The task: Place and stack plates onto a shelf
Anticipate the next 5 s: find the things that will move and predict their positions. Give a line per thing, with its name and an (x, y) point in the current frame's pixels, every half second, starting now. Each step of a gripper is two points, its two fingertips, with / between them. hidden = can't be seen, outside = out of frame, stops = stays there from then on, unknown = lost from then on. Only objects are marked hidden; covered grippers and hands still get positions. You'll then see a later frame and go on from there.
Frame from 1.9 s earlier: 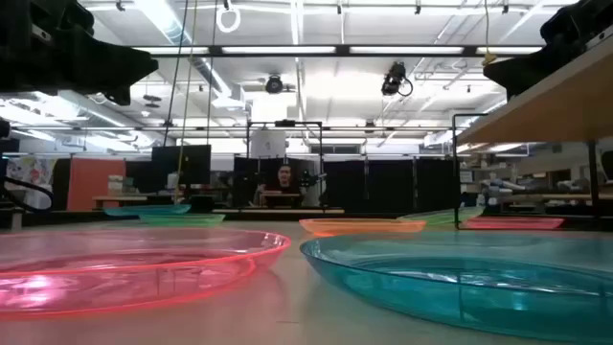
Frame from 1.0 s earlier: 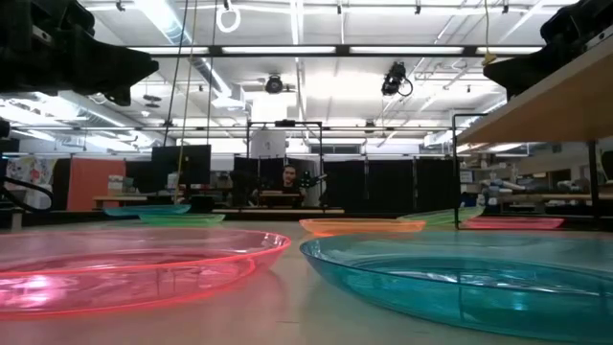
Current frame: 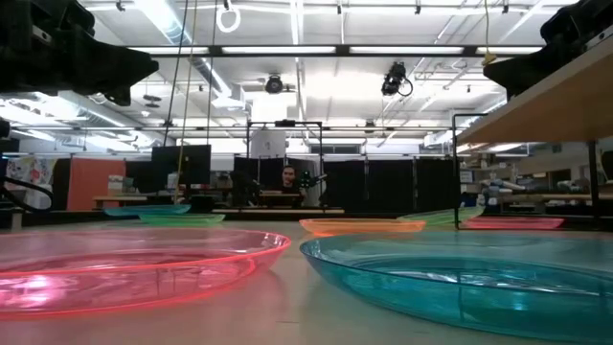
robot's right gripper: (483, 73)/(482, 74) (483, 72)/(482, 73) (492, 10)/(481, 30) outside/(487, 22) outside (492, 4)/(508, 22) (443, 52)/(462, 62) (423, 104)/(440, 115) (445, 149)/(464, 156) (469, 176)/(492, 181) (467, 191)/(491, 195)

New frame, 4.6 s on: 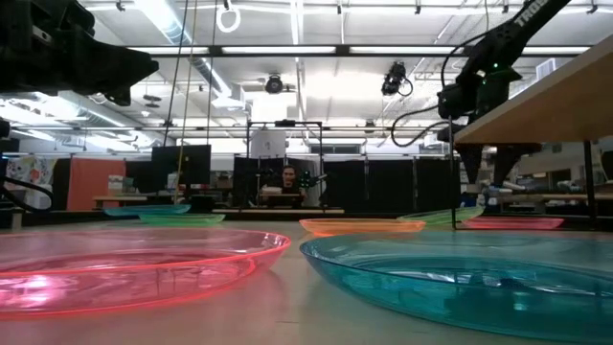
light green translucent plate: (442, 217) (442, 217) (442, 217) (442, 217) (441, 216) (438, 216) (437, 218) (437, 214) (436, 206) (430, 159) (423, 111)
pink translucent plate: (513, 222) (513, 222) (513, 222) (513, 222) (513, 222) (512, 219) (508, 209) (514, 212) (518, 215) stops
robot's right gripper: (472, 181)/(496, 185) (466, 194)/(490, 198) (465, 204)/(490, 206) (469, 205)/(488, 206) (479, 214)/(494, 214) (473, 213)/(484, 214) (478, 213)/(479, 214) (479, 213)/(479, 213) (469, 190)/(469, 190) (466, 149)/(466, 150) (458, 112)/(458, 112)

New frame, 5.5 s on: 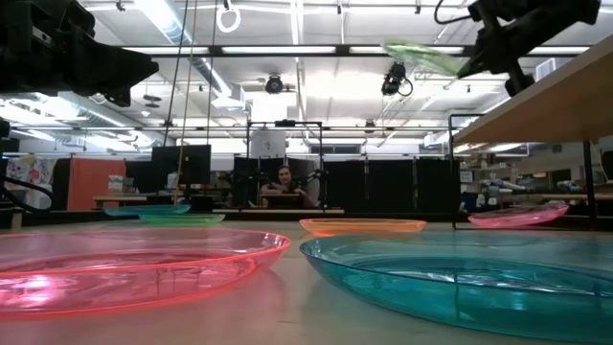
light green translucent plate: (423, 58) (458, 25) (482, 15) (537, 52) hidden hidden hidden (531, 105) stops
robot's right gripper: (457, 74)/(457, 74) (496, 51)/(496, 51) (525, 43)/(525, 44) (605, 54)/(606, 54) outside outside (609, 99)/(610, 100) (602, 99)/(611, 102) (588, 101)/(608, 108) (590, 99)/(611, 108) (568, 66)/(586, 78)

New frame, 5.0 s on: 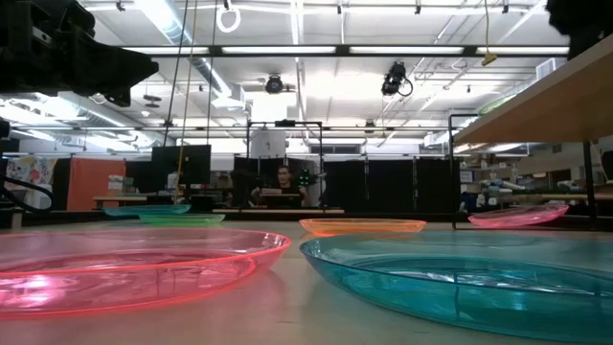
robot's right gripper: (568, 66)/(586, 78) (517, 30)/(532, 40) (509, 60)/(528, 64) (512, 97)/(531, 98) (511, 121)/(530, 121) (514, 141)/(533, 142) (522, 158)/(542, 158) (533, 177)/(554, 177) (544, 190)/(567, 189) (547, 202)/(570, 201) (549, 208)/(573, 207)

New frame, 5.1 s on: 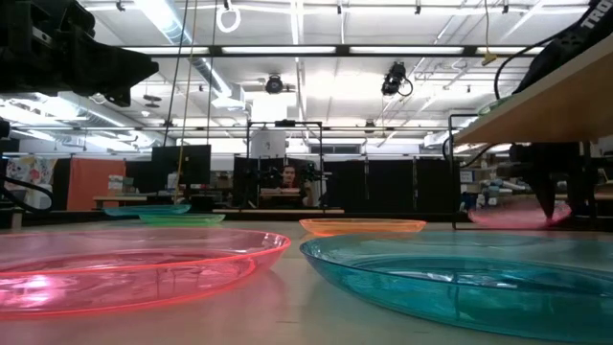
pink translucent plate: (519, 214) (517, 215) (513, 216) (501, 206) (488, 197) (479, 176) (473, 148) (481, 89) (474, 38) (432, 20) hidden
robot's right gripper: (551, 214)/(575, 213) (549, 214)/(571, 212) (552, 213)/(563, 213) (557, 213)/(558, 213) (530, 194)/(530, 194) (516, 167)/(516, 167) (507, 126)/(507, 126) (513, 74)/(513, 74) (531, 35)/(531, 35) (464, 34)/(464, 34) outside

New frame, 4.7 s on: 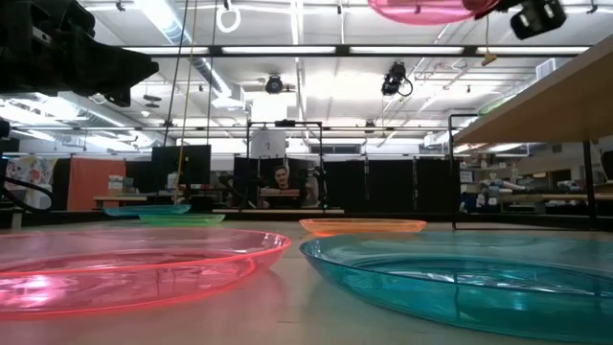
pink translucent plate: (434, 0) hidden hidden (611, 17) (611, 21) (611, 32) stops
robot's left gripper: (158, 69)/(151, 62) (158, 69)/(151, 62) (158, 69)/(151, 63) (158, 69)/(151, 63) (158, 69)/(151, 63) (158, 69)/(151, 63) (158, 69)/(151, 63) (158, 68)/(151, 61) (170, 67)/(166, 59) (182, 125)/(185, 122) (165, 176)/(172, 176)
robot's right gripper: (478, 16)/(478, 16) outside outside outside outside outside outside outside (536, 30)/(544, 41) (466, 34)/(473, 44) (439, 41)/(444, 51)

